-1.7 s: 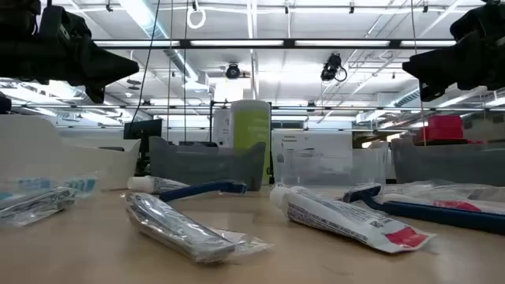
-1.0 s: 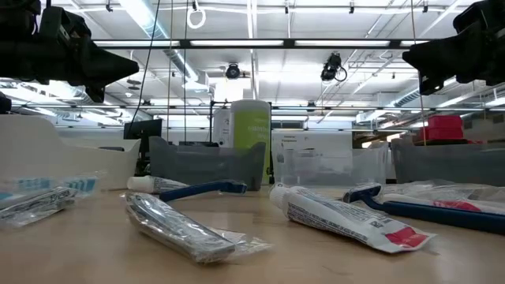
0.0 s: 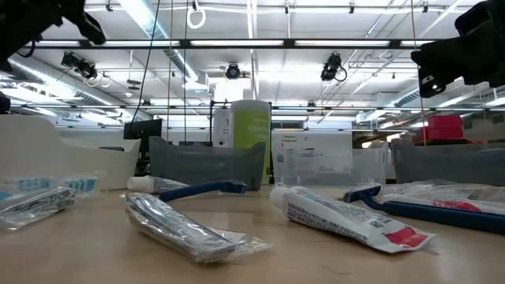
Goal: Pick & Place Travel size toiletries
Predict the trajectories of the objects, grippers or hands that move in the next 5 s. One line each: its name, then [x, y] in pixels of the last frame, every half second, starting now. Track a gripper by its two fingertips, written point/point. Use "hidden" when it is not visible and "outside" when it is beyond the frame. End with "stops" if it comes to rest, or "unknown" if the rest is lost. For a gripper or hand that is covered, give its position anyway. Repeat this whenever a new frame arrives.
wrapped blue toothbrush: [14, 189] [14, 189] [14, 189] [14, 189] [14, 189] [14, 189] [14, 189] [14, 187] [16, 173] [17, 160] [26, 125]
robot's left gripper: outside outside [181, 2]/outside [74, 49]/[75, 45] outside outside outside outside outside outside outside
robot's right gripper: [419, 52]/[410, 58] [413, 58]/[406, 64] [413, 64]/[406, 67] stops

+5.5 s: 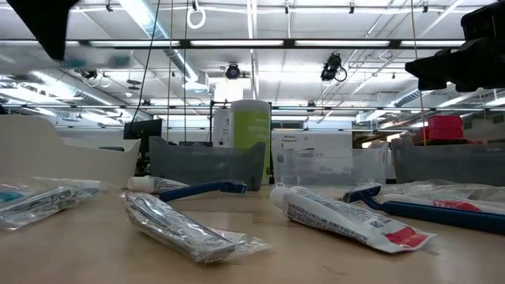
wrapped blue toothbrush: [49, 59] [62, 111] [69, 143] hidden hidden hidden hidden hidden hidden hidden hidden
robot's left gripper: [61, 63]/[61, 63] [50, 126]/[51, 126] [52, 138]/[55, 141] [78, 113]/[81, 115] [199, 75]/[205, 70] [166, 128]/[169, 125] [164, 147]/[170, 142] [198, 115]/[204, 106] [170, 168]/[174, 163] [161, 164]/[162, 162] [156, 165]/[159, 164]

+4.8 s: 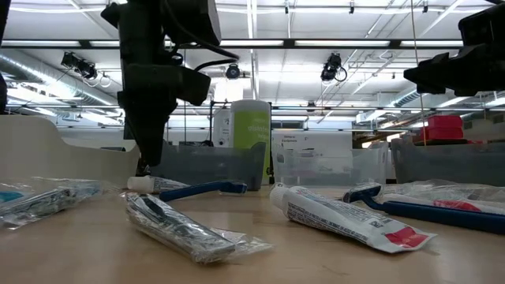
small white toothpaste tube: [159, 185] [158, 185] [157, 185] [162, 178] [193, 143] [223, 114] [211, 162] [210, 177] stops
robot's left gripper: [153, 166]/[156, 164] [150, 178]/[152, 180] [141, 188]/[146, 190] [141, 190]/[142, 191] [187, 139]/[189, 138] [210, 119]/[212, 119] [199, 159]/[201, 162] [195, 100]/[198, 102] [176, 42]/[179, 40] [177, 69]/[175, 67] [179, 76]/[174, 73]
robot's right gripper: [411, 74]/[404, 76] [411, 74]/[404, 75] [410, 79]/[403, 80] [410, 80]/[402, 81] [410, 80]/[402, 81] [410, 80]/[402, 81] [406, 57]/[399, 60] [408, 18]/[399, 23] [351, 32]/[341, 40] [280, 50]/[275, 60] [288, 81]/[284, 89]

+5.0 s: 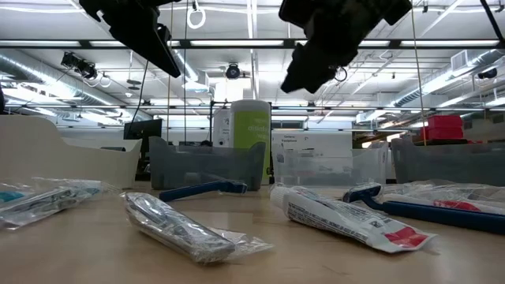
white floss pick: [284, 188] [284, 188] [284, 188] [284, 188] [284, 188] [284, 188] [290, 185] [287, 161] [304, 152] [336, 164] [346, 183]
robot's left gripper: [179, 76]/[174, 73] [178, 75]/[172, 73] [165, 77]/[157, 75] [159, 65]/[150, 59] stops
robot's right gripper: [288, 81]/[284, 89] [253, 38]/[250, 48] [251, 32]/[248, 43] [224, 69]/[223, 72] [263, 107]/[250, 103] [301, 188]/[271, 177] [297, 202]/[277, 194] [276, 187]/[271, 185] [312, 125]/[311, 122] [340, 163]/[341, 157] [344, 136]/[353, 138]

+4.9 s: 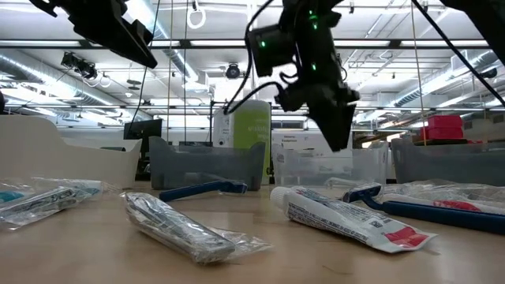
blue disposable razor: [428, 211] [428, 211] [428, 211] [428, 211] [421, 210] [392, 177] [372, 120] [381, 95] [347, 72] [356, 147] [370, 186]
wrapped red toothbrush: [466, 205] [466, 205] [466, 205] [468, 205] [464, 204] [433, 187] [408, 154] [415, 134] [391, 126] [397, 188] [398, 196]
robot's left gripper: [156, 66]/[147, 61] [158, 66]/[150, 61] [166, 58]/[158, 54] stops
robot's right gripper: [341, 150]/[347, 147] [372, 118]/[382, 123] [319, 67]/[327, 94] [438, 191]/[434, 197] [426, 222]/[430, 219] [368, 192]/[369, 193] [384, 97]/[385, 97] [390, 112]/[390, 113] [345, 74]/[345, 76] [357, 150]/[358, 151] [354, 165]/[354, 168]

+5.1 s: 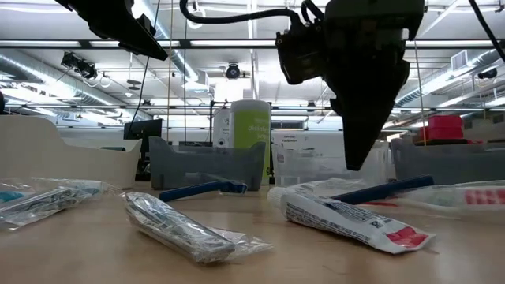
blue disposable razor: [373, 193] [373, 193] [365, 198] [360, 181] [383, 50] [462, 141] hidden hidden hidden hidden hidden
white and red toothpaste tube: [349, 219] [349, 219] [349, 219] [355, 228] stops
robot's left gripper: [167, 57]/[160, 51] [166, 57]/[160, 52] [166, 57]/[160, 52] [166, 57]/[160, 52] [166, 58]/[159, 52] [166, 58]/[159, 52] [169, 59]/[162, 53] [184, 73]/[178, 68] [174, 56]/[166, 47] [177, 51]/[170, 40] [177, 51]/[170, 40]
robot's right gripper: [352, 164]/[352, 168] [366, 190]/[354, 188] [371, 212]/[357, 206] [358, 188]/[355, 188] [381, 61]/[379, 63] [469, 139]/[471, 138] [471, 139]/[477, 139] [364, 70]/[367, 82] [325, 117]/[322, 128] [346, 198]/[345, 197] [345, 211]/[344, 210]

